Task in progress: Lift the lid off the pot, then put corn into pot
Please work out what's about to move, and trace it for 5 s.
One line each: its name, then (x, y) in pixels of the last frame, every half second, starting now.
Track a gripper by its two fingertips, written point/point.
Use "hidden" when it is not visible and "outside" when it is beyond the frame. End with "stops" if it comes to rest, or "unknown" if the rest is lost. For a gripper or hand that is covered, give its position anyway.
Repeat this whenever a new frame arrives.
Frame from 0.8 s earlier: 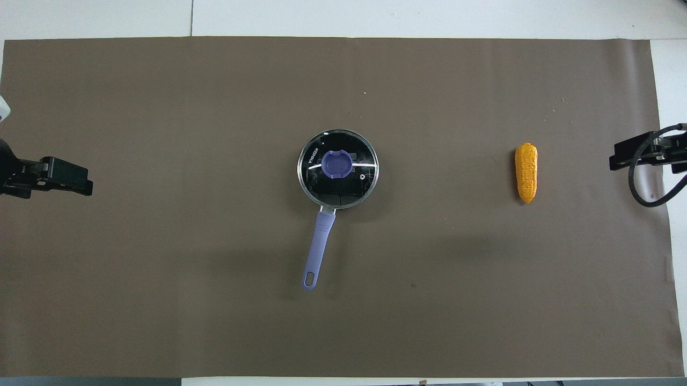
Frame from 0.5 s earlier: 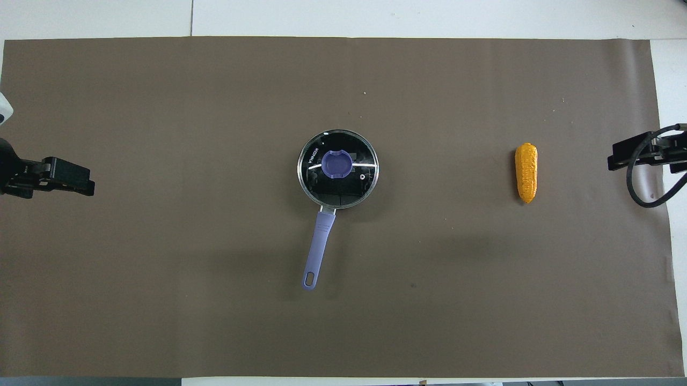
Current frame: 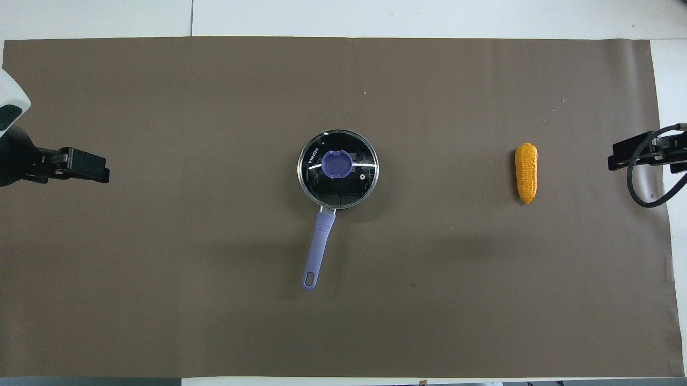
glass lid with purple knob: (338, 168) (338, 168) (338, 168) (338, 168) (338, 168) (338, 168) (338, 168) (338, 168) (334, 171) (261, 152) (162, 146)
yellow corn cob: (526, 173) (526, 173) (526, 173) (526, 173) (524, 172) (523, 166) (517, 160) (511, 159) (506, 158) (440, 155) (404, 153)
robot's left gripper: (99, 176)/(40, 177) (256, 153)/(204, 155) (350, 155)/(306, 154) (353, 151)/(310, 149) (351, 153)/(308, 151) (351, 156)/(310, 154) (350, 158)/(321, 156) (351, 159)/(322, 157) (347, 161)/(316, 160) (308, 145)/(275, 147) (151, 121)/(118, 126)
robot's right gripper: (672, 166)/(613, 164) (651, 165)/(596, 166) (568, 168)/(526, 171) (545, 176)/(507, 178) (534, 175)/(510, 177) (530, 173)/(514, 174) (521, 162)/(505, 165) (521, 160)/(504, 162) (517, 159)/(501, 161) (466, 151)/(448, 152) (363, 165)/(345, 163)

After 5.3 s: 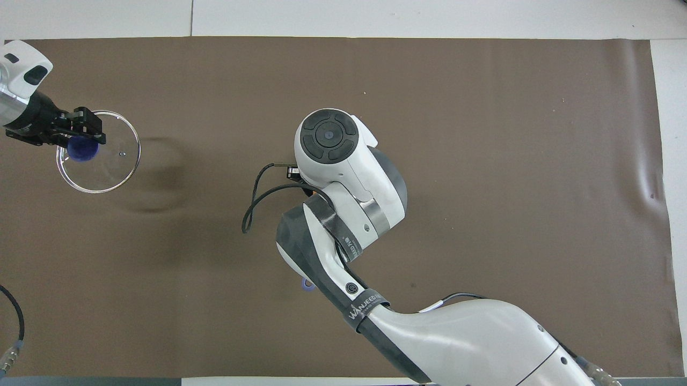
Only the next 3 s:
glass lid with purple knob: (99, 151) (110, 178) (114, 177) stops
robot's left gripper: (99, 137)/(69, 142) (110, 166)/(83, 171) (115, 165)/(88, 170) (115, 163)/(89, 164) (121, 157)/(83, 155) (98, 149)/(50, 150) (80, 197)/(27, 197)
robot's right gripper: (333, 181)/(316, 180) (344, 173)/(327, 171) (387, 147)/(344, 141) (573, 129)/(515, 127) (645, 165)/(583, 166) (654, 164)/(595, 165) (668, 164)/(608, 164)

